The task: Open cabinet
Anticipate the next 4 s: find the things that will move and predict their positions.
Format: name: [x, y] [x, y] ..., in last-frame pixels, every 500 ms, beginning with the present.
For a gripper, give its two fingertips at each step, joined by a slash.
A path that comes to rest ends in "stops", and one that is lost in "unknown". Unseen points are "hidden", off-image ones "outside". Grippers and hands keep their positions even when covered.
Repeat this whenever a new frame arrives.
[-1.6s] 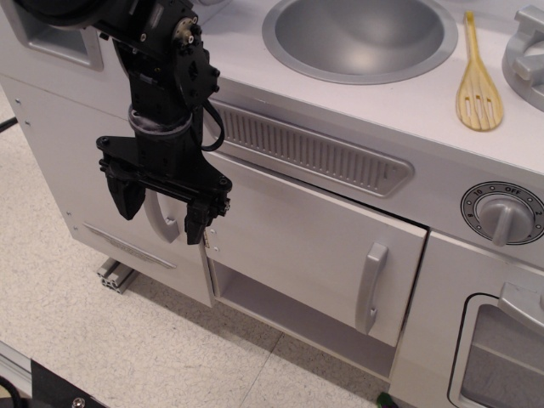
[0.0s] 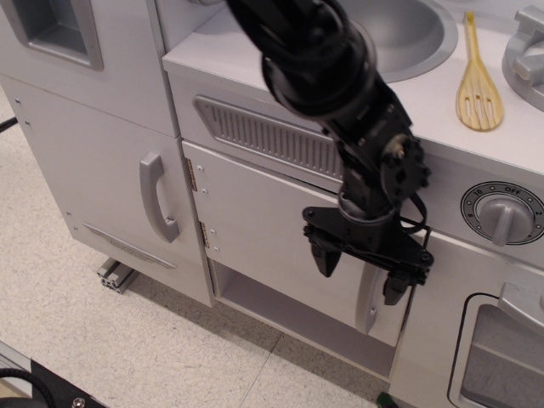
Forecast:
white cabinet door: [302, 242] [302, 242] [297, 249] [290, 257] [289, 258] [289, 258] [289, 258] [283, 263] [239, 285]
black robot gripper: [327, 276]/[391, 303] [347, 279]/[391, 297] [346, 293]/[369, 304] [286, 295]/[329, 318] [245, 261]/[309, 291] [292, 229]/[360, 255] [335, 225]/[403, 251] [337, 238]/[400, 266] [274, 273]/[332, 300]

